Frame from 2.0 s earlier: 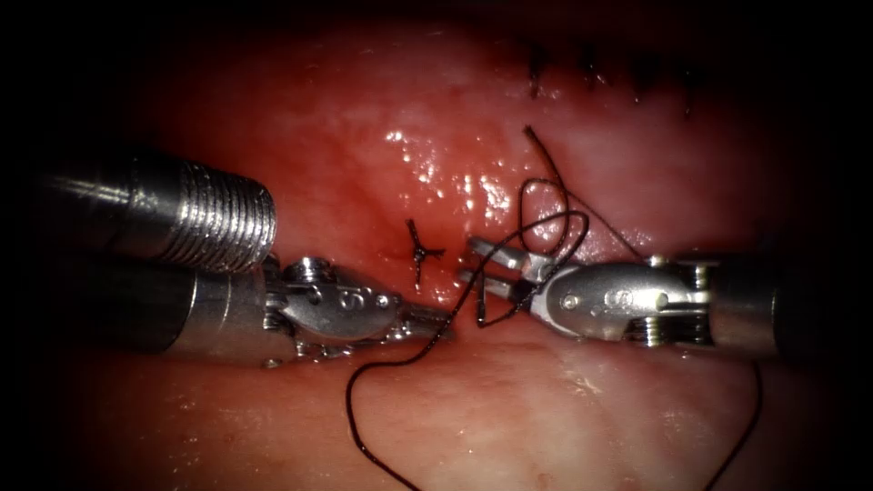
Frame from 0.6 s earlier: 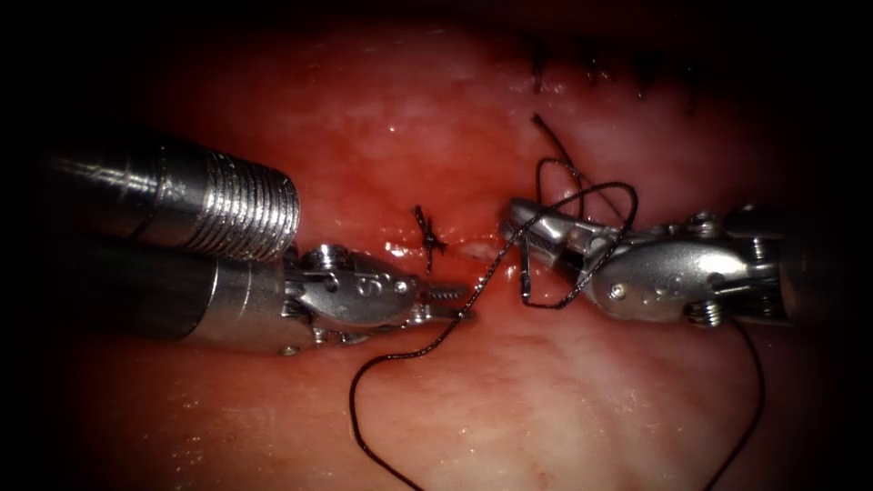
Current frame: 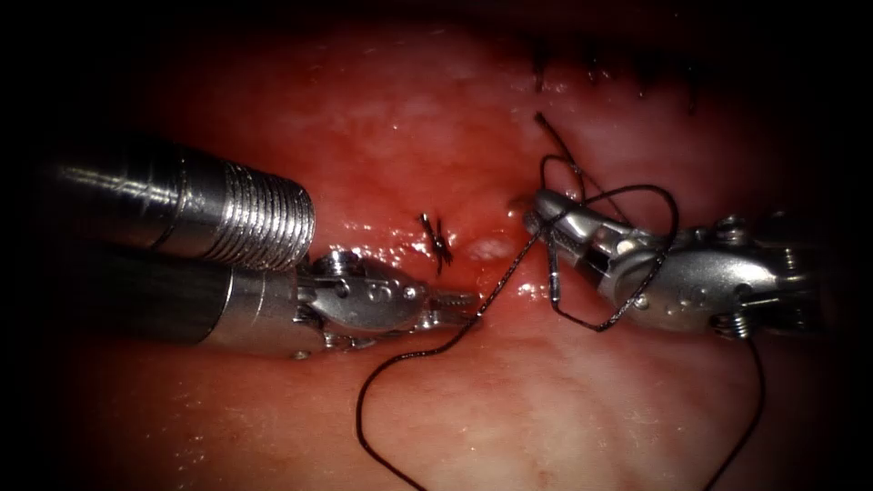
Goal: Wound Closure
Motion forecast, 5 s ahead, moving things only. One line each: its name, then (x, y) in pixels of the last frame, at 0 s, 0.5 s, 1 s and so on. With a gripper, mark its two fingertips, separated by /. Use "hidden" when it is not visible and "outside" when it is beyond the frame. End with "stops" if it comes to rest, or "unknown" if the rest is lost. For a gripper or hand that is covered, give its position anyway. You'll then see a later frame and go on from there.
curved metal suture needle: (548, 241) (549, 240) (538, 211) (521, 191) (503, 183) (465, 191) (445, 193) (469, 209) (480, 212) (487, 208) (475, 212)
black suture thread: (484, 307) (484, 306) (474, 289) (462, 278) (451, 274) (435, 264) (419, 257) (439, 276) (446, 283) (445, 283) (438, 271)
left gripper: (475, 299)/(477, 321) (476, 302)/(479, 322) (475, 301)/(479, 324) (473, 303)/(477, 326) (471, 307)/(474, 328) (467, 308)/(471, 330) (455, 301)/(460, 325) (453, 278)/(462, 307) (466, 295)/(471, 316) (461, 311)/(463, 330) (455, 316)/(456, 334)
right gripper: (536, 196)/(527, 220) (534, 195)/(525, 218) (522, 165)/(511, 190) (510, 143)/(497, 168) (500, 131)/(488, 154) (452, 140)/(446, 164) (420, 141)/(423, 168) (452, 166)/(451, 190) (470, 171)/(464, 195) (477, 168)/(471, 193) (469, 167)/(462, 188)

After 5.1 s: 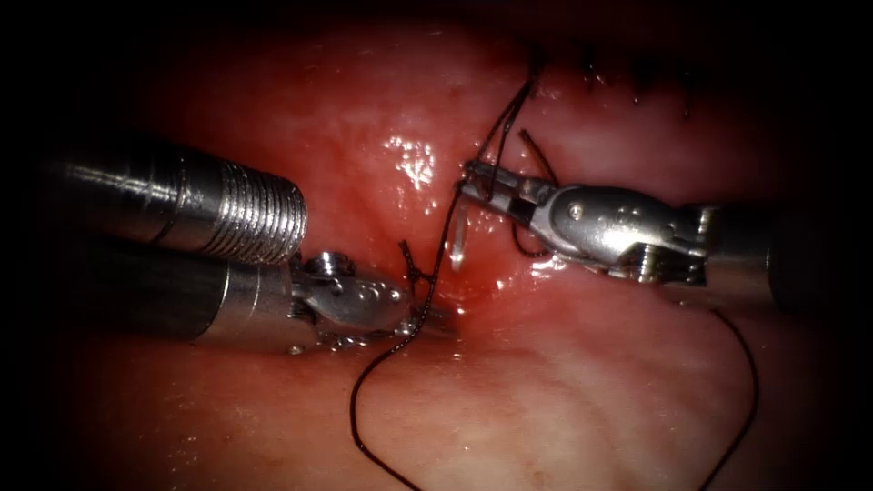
curved metal suture needle: (472, 213) (469, 214) (466, 215) (460, 214) (457, 210) (468, 218) (447, 236) (436, 239) (454, 231) (463, 224) (462, 217)
black suture thread: (436, 269) (432, 271) (428, 272) (424, 269) (421, 265) (426, 270) (417, 265) (393, 269) (402, 271) (408, 271) (409, 268)
left gripper: (454, 316)/(454, 334) (451, 321)/(450, 338) (450, 325)/(448, 340) (453, 330)/(449, 342) (457, 330)/(453, 344) (456, 337)/(452, 351) (445, 346)/(442, 355) (447, 323)/(445, 338) stops
right gripper: (467, 166)/(460, 187) (467, 172)/(458, 192) (464, 176)/(455, 196) (457, 179)/(449, 198) (449, 179)/(442, 191) (456, 195)/(452, 206) (443, 244)/(439, 254) (432, 248)/(420, 284) (448, 187)/(437, 243) (454, 151)/(446, 211) (447, 155)/(442, 192)

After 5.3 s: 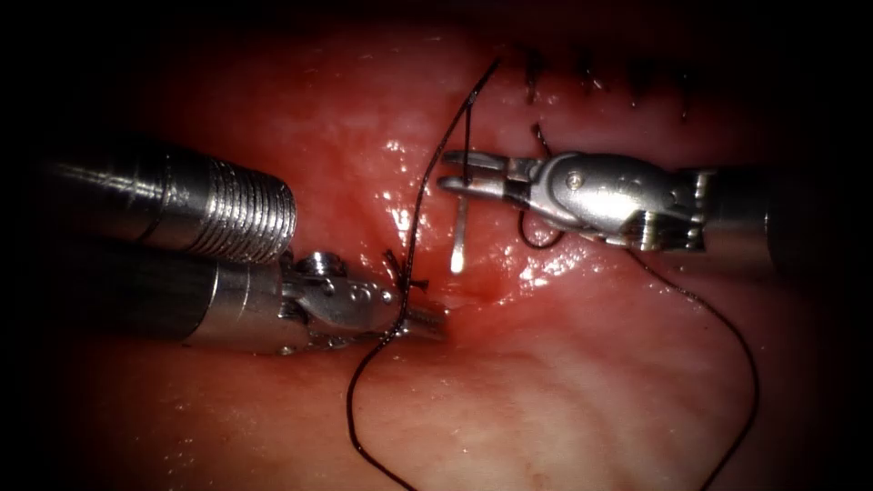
curved metal suture needle: (461, 213) (464, 211) (466, 209) (462, 213) (451, 232) (455, 247) (459, 257) (474, 249) (484, 207) (484, 159) (481, 153)
black suture thread: (409, 266) (406, 265) (403, 265) (401, 267) (405, 273) (404, 278) (409, 280) (426, 279) (432, 257) (426, 230) (437, 231)
left gripper: (446, 321)/(443, 337) (448, 325)/(445, 341) (450, 330)/(448, 345) (452, 337)/(448, 351) (449, 353)/(445, 361) (437, 360)/(433, 367) (425, 360)/(421, 367) (422, 335)/(419, 345) (424, 293)/(420, 304) (431, 259)/(426, 269) (438, 253)/(434, 265)
right gripper: (443, 157)/(439, 181) (445, 167)/(441, 187) (448, 178)/(442, 193) (442, 190)/(436, 202) (429, 200)/(420, 213) (436, 208)/(428, 224) (446, 209)/(439, 231) (467, 199)/(459, 225) (476, 166)/(469, 191) (470, 125)/(465, 147) (477, 105)/(458, 141)

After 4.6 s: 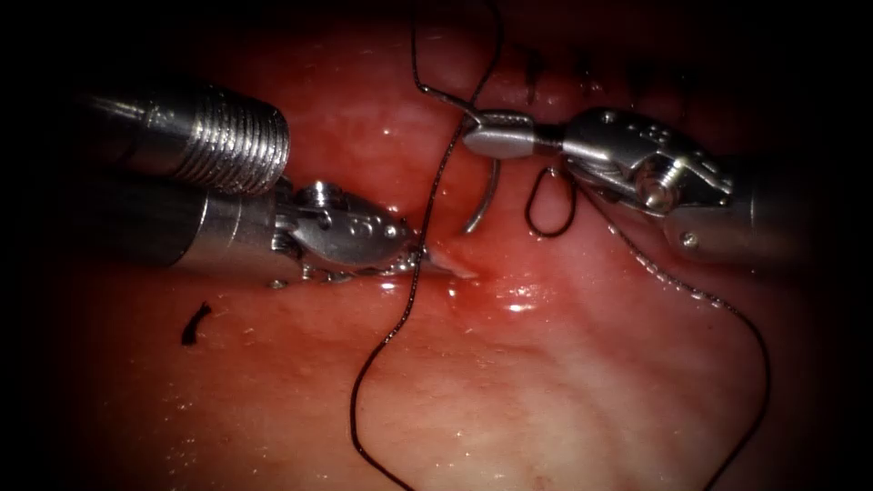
curved metal suture needle: (484, 153) (480, 153) (479, 154) (480, 157) (480, 157) (494, 157) (476, 174) (461, 195) (456, 211) (457, 221) (460, 230)
black suture thread: (426, 226) (439, 232) (446, 236) (449, 237) (432, 237) (428, 235) (420, 237) (411, 241) (416, 251) (417, 255) (420, 260)
left gripper: (432, 255)/(428, 265) (439, 252)/(435, 266) (440, 258)/(437, 273) (438, 269)/(435, 284) (432, 270)/(430, 286) (426, 266)/(423, 282) (425, 266)/(421, 280) (423, 265)/(420, 281) (419, 254)/(415, 273) (416, 250)/(412, 267) (414, 248)/(410, 266)
right gripper: (468, 119)/(464, 140) (480, 101)/(457, 141) (484, 102)/(454, 156) (484, 115)/(454, 179) (458, 89)/(421, 149) (465, 93)/(450, 121) (437, 105)/(425, 133) (416, 128)/(408, 153) (412, 154)/(402, 173) (409, 164)/(400, 183) (414, 174)/(404, 192)

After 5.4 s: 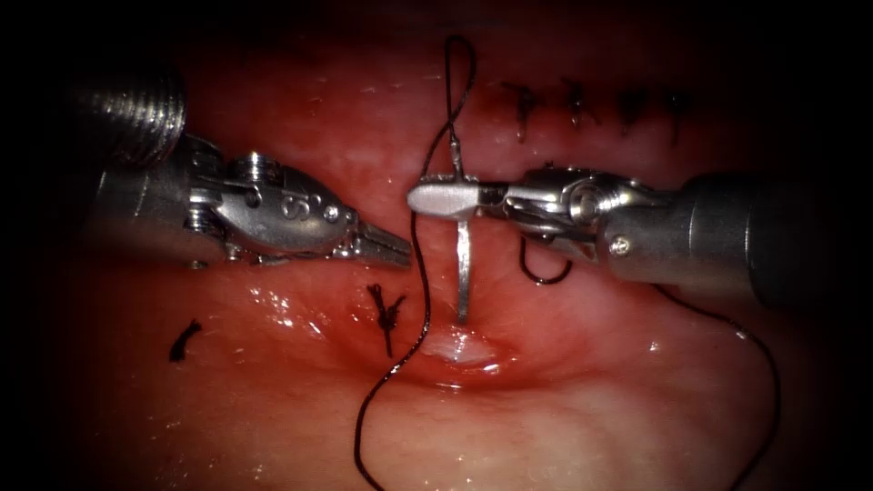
curved metal suture needle: (462, 237) (450, 313) (451, 322) (471, 304) (470, 252) (471, 248) (470, 249) (460, 267) (475, 238) (495, 198) (508, 212)
black suture thread: (421, 263) (417, 280) (419, 280) (429, 272) (421, 267) (421, 267) (419, 269) (415, 276) (417, 269) (420, 259) (420, 261)
left gripper: (412, 247)/(409, 265) (412, 251)/(408, 266) (409, 251)/(405, 265) (405, 252)/(402, 270) (439, 284)/(435, 312) (461, 294)/(454, 323) (478, 301)/(470, 331) (475, 299)/(472, 327) (492, 283)/(490, 319) (513, 263)/(511, 310) (530, 291)/(527, 330)
right gripper: (417, 183)/(408, 199) (396, 265)/(389, 278) (401, 267)/(396, 282) (453, 231)/(457, 259) (514, 222)/(521, 260) (508, 221)/(512, 260) (512, 210)/(511, 254) (556, 162)/(546, 231) (558, 180)/(550, 240) (550, 214)/(547, 258) (552, 206)/(552, 237)

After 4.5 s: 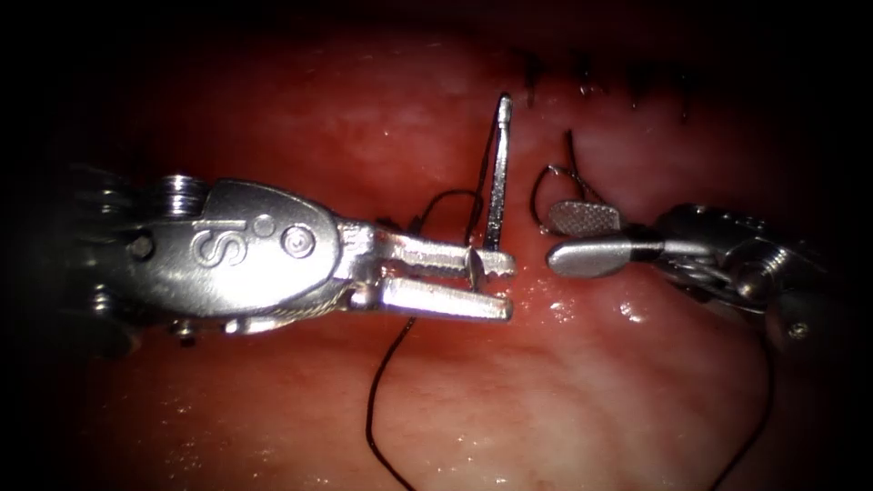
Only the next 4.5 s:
curved metal suture needle: (495, 198) (508, 212) (522, 228) (523, 240) (526, 247) (532, 252) (538, 257) (536, 259) (530, 259) (524, 259)
black suture thread: (420, 259) (420, 261) (421, 262) (423, 262) (423, 262) (424, 263) (425, 264) (425, 268) (423, 273) (421, 278)
left gripper: (513, 263)/(511, 310) (530, 291)/(527, 330) (546, 313)/(542, 350) (549, 324)/(544, 358) (543, 324)/(540, 359) (504, 303)/(501, 341) (465, 281)/(461, 324) (455, 267)/(451, 304) (466, 259)/(462, 283) (477, 250)/(473, 262)
right gripper: (550, 214)/(547, 258) (552, 206)/(552, 237) (543, 203)/(542, 226) (532, 206)/(529, 227) (504, 215)/(500, 236) (508, 204)/(504, 227) (511, 193)/(509, 218) (511, 185)/(508, 212) (508, 181)/(503, 208) (505, 176)/(499, 205)

